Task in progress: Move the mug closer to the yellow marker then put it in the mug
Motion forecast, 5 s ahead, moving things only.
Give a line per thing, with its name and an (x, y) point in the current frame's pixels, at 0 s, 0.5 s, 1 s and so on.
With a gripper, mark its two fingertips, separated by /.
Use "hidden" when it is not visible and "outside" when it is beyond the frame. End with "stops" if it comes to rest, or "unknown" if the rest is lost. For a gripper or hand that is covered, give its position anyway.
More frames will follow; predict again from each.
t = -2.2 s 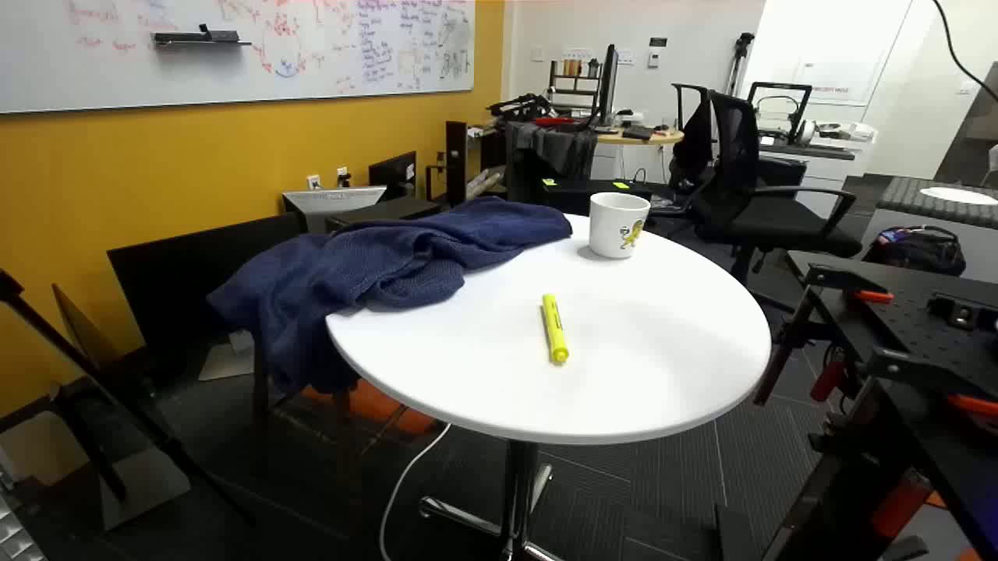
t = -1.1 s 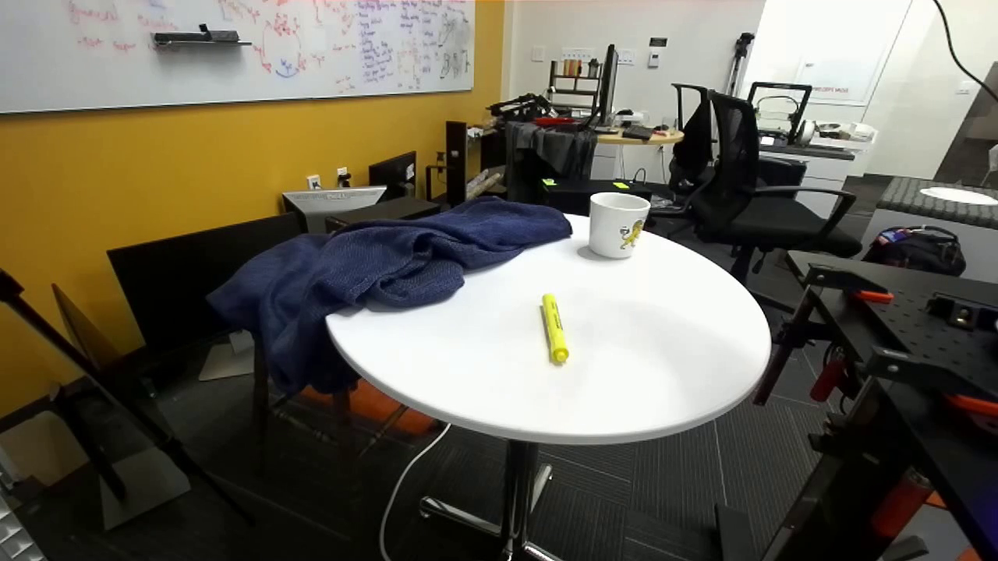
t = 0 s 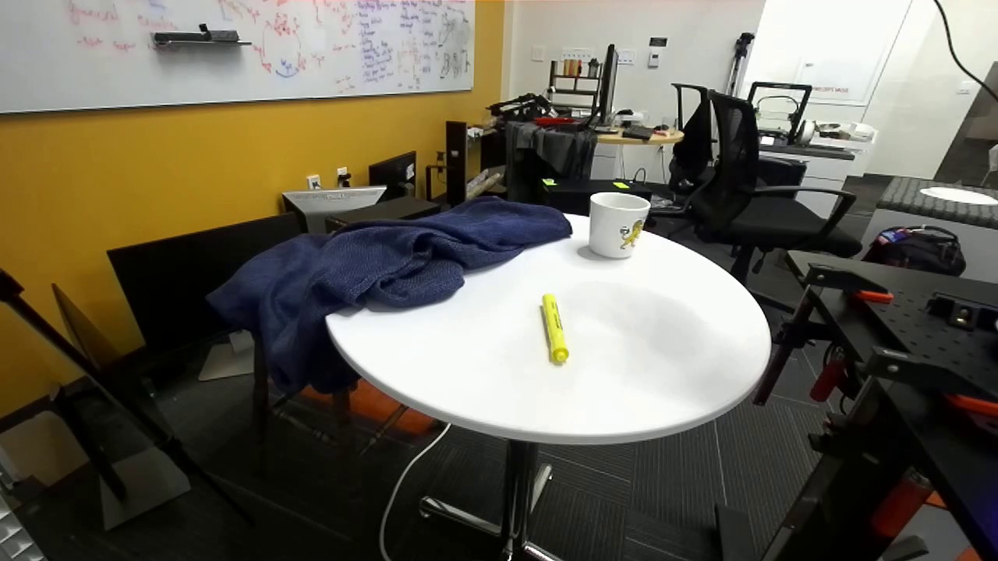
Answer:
gripper: outside (692, 33)/(677, 27) (673, 88)/(658, 88) (663, 120)/(648, 122) (660, 125)/(644, 128) (644, 160)/(628, 162) (627, 179)/(609, 186) (618, 194)/(600, 203) (612, 211)/(594, 221) (604, 225)/(594, 230) (599, 226)/(596, 227)

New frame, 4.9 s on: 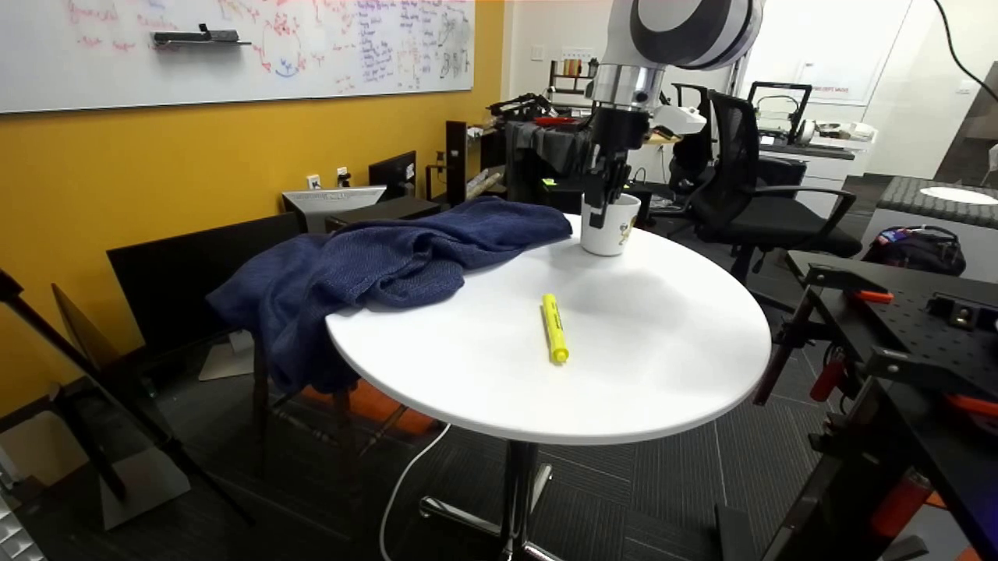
white mug: (608, 224) (606, 223) (602, 223) (593, 226) (588, 229) (583, 231) (580, 233) (578, 234) (573, 237) (566, 240) (560, 243)
gripper: (600, 227)/(597, 228) (598, 225)/(595, 227) (594, 223)/(591, 225) (586, 224)/(583, 226) (582, 227)/(580, 229) (577, 230)/(575, 233) (577, 234)/(576, 237) (575, 236)/(574, 239) (571, 238)/(570, 242) (564, 242)/(564, 246) (560, 245)/(560, 249)

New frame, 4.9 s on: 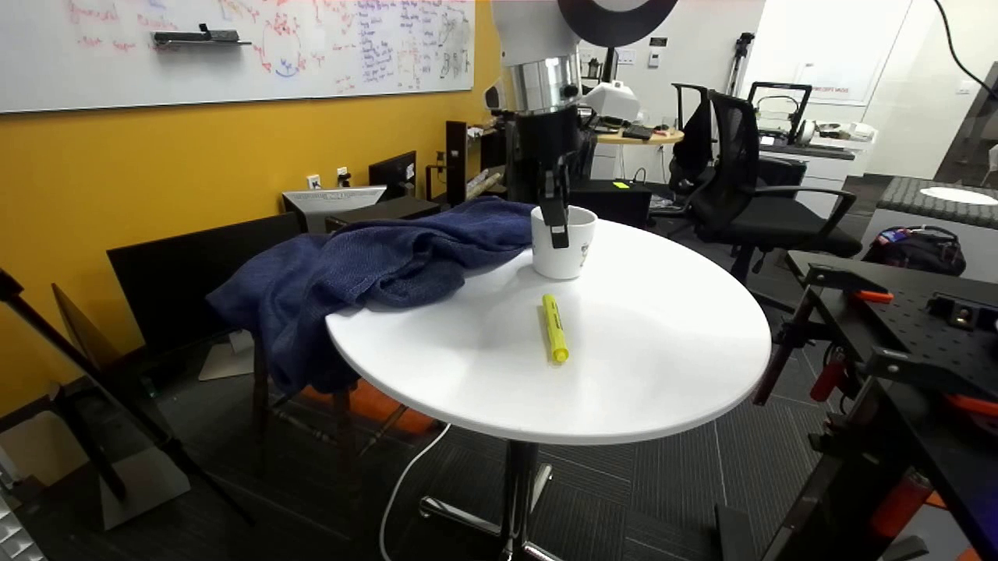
gripper: (561, 244)/(560, 248) (557, 247)/(557, 250) (548, 252)/(548, 256) (544, 253)/(544, 257) (546, 257)/(546, 274) (545, 257)/(544, 274) (542, 238)/(538, 254) (547, 210)/(541, 226) (544, 190)/(541, 215) (535, 176)/(540, 211) (526, 179)/(544, 218)

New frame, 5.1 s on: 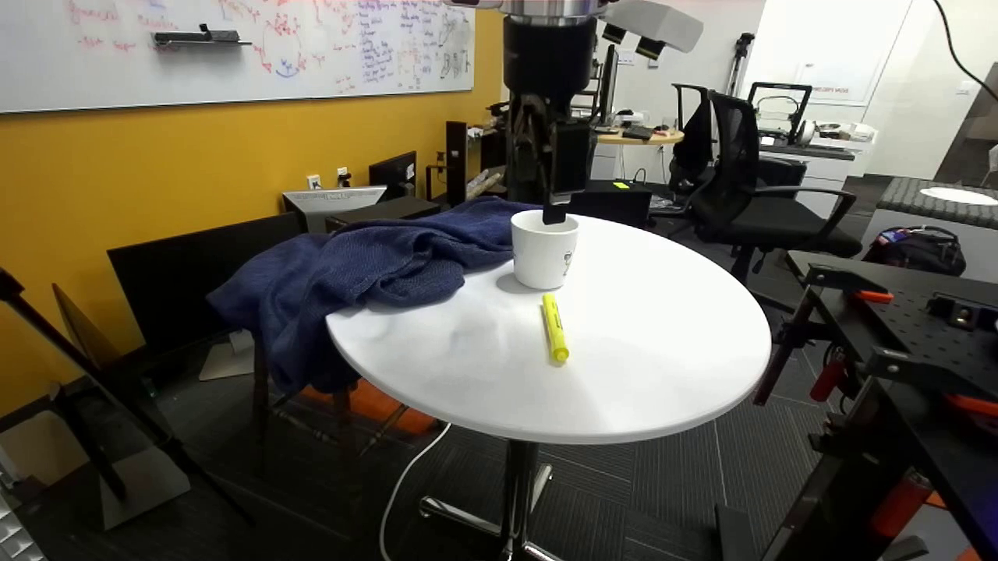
gripper: (524, 182)/(551, 221) (533, 195)/(592, 225) (535, 215)/(610, 229) (531, 225)/(608, 236) (533, 246)/(608, 257) (528, 262)/(602, 271) (513, 280)/(587, 289) (513, 293)/(586, 302) (511, 306)/(583, 313) (512, 315)/(574, 321) (526, 319)/(547, 321)

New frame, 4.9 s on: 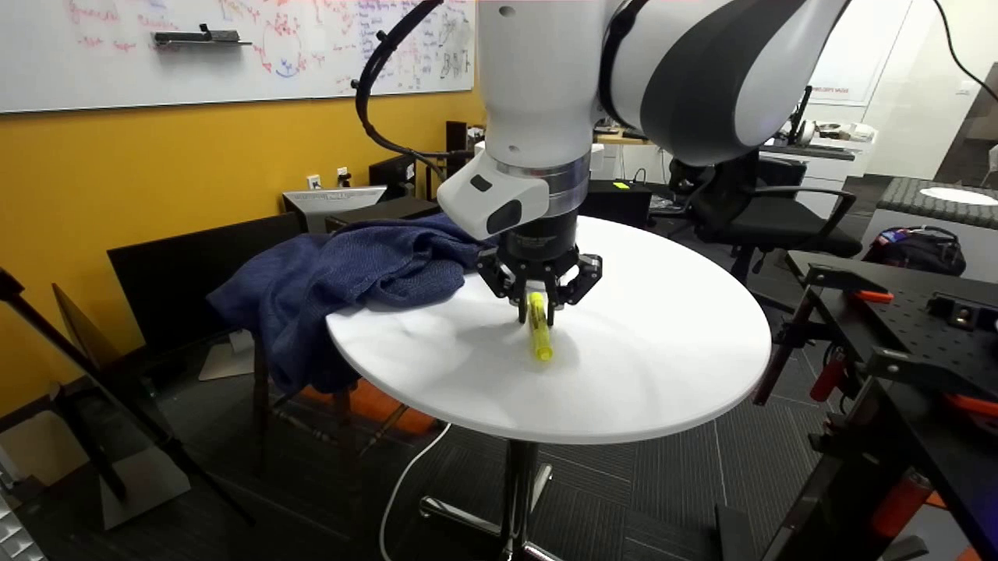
yellow marker: (540, 327) (529, 325) (518, 310) (509, 272) (518, 224) (538, 189) (556, 172) (558, 170) (557, 187) (557, 207) (549, 237)
gripper: (523, 319)/(550, 321) (526, 318)/(541, 320) (517, 304)/(533, 307) (510, 265)/(525, 270) (525, 214)/(539, 221) (550, 179)/(563, 185) (572, 161)/(583, 167) (572, 156)/(583, 162) (572, 171)/(583, 176) (567, 177)/(589, 184) (545, 170)/(598, 186)

